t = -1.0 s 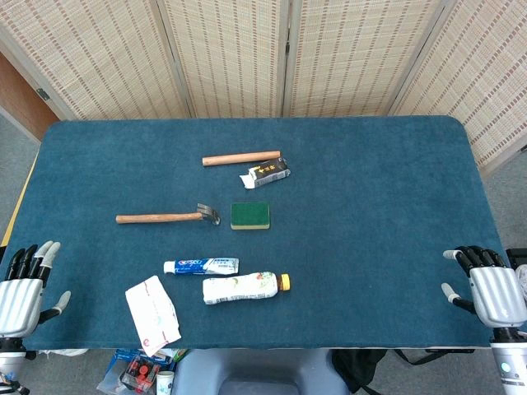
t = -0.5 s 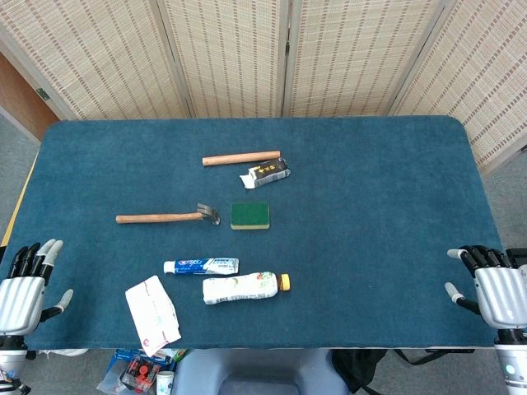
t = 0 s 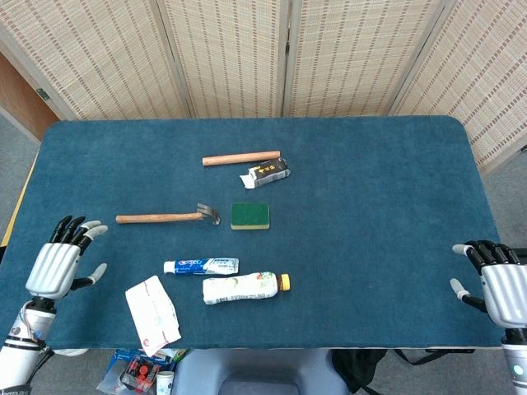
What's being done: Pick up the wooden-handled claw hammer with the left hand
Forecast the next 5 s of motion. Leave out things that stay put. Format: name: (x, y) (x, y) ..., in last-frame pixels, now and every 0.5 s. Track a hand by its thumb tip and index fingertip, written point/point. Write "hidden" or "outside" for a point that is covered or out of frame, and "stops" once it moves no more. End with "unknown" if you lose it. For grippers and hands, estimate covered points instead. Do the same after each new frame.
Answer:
wooden-handled claw hammer: (170, 216) (170, 216) (170, 216) (170, 216) (170, 216) (170, 216) (170, 216) (172, 214) (182, 210) (201, 210) (203, 209)
left hand: (105, 265)/(106, 228) (149, 240)/(156, 201) (165, 231)/(174, 196) (178, 230)/(186, 203) (181, 227)/(188, 208) (184, 224)/(189, 210) (186, 221)/(189, 210) (193, 217)/(195, 207) (203, 214)/(205, 203) (220, 215)/(223, 203) (222, 215)/(226, 204)
right hand: (452, 281)/(454, 248) (452, 281)/(454, 249) (455, 282)/(457, 250) (457, 283)/(459, 251) (460, 284)/(462, 252) (462, 285)/(465, 253) (465, 286)/(468, 254) (464, 286)/(467, 254) (463, 287)/(466, 255) (464, 290)/(468, 258) (467, 290)/(470, 258)

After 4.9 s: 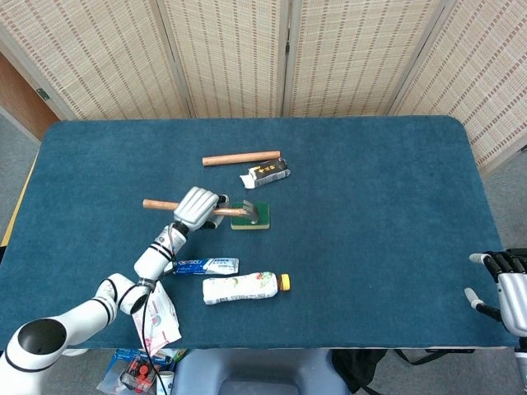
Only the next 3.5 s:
wooden-handled claw hammer: (203, 209) (200, 207) (196, 209) (191, 206) (175, 207) (167, 207) (164, 224) (163, 228)
left hand: (222, 216)/(227, 204) (219, 213)/(223, 201) (216, 214)/(220, 202) (211, 211)/(214, 200) (196, 211)/(198, 198) (187, 215)/(193, 179) (171, 226)/(176, 181) (120, 249)/(115, 200)
right hand: (467, 290)/(470, 258) (467, 289)/(471, 258) (468, 290)/(472, 258) (468, 290)/(472, 258) (464, 289)/(468, 257) (463, 290)/(466, 258) (465, 290)/(469, 259) (456, 292)/(457, 261)

